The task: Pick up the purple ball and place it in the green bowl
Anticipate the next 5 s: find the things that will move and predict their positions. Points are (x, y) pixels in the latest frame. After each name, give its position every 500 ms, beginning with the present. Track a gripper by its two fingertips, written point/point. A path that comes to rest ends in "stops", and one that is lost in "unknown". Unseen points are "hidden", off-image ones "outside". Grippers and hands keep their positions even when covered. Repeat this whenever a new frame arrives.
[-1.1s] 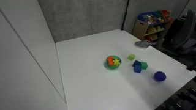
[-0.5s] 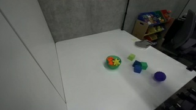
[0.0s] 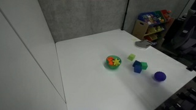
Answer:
purple spiky ball: (160, 76) (160, 76) (160, 76) (160, 76) (160, 76) (160, 76) (160, 76) (160, 76) (161, 76) (159, 73) (153, 67)
gripper: (187, 33)/(182, 38) (175, 41)/(169, 45) (169, 48)/(163, 52) (168, 53)/(161, 57) (168, 55)/(161, 58) (166, 62)/(159, 66) (166, 71)/(160, 74) (167, 75)/(160, 78) (166, 76)/(161, 79) (164, 74)/(160, 77) (159, 66)/(155, 69)

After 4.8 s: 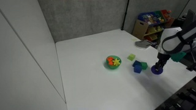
purple spiky ball: (157, 70) (147, 64) (137, 59) (127, 55) (120, 54) (116, 54) (113, 55) (113, 55) (113, 56) stops
green bowl: (114, 62) (114, 62) (114, 62) (114, 62) (114, 62) (115, 62) (116, 63) stops
yellow star toy: (116, 62) (116, 62) (116, 62) (116, 62) (117, 62) (118, 61) (120, 61) (121, 61) stops
orange toy: (111, 61) (111, 61) (111, 61) (111, 61) (111, 61) (112, 61) (117, 64) (117, 64) stops
gripper: (161, 70)/(157, 72) (153, 62)/(150, 65) (141, 57)/(138, 60) (131, 54)/(127, 57) (123, 53)/(120, 56) (119, 53)/(115, 56) (116, 54)/(113, 57) (116, 54)/(113, 57) (119, 55)/(115, 59) (124, 53)/(119, 58) (133, 49)/(128, 54)

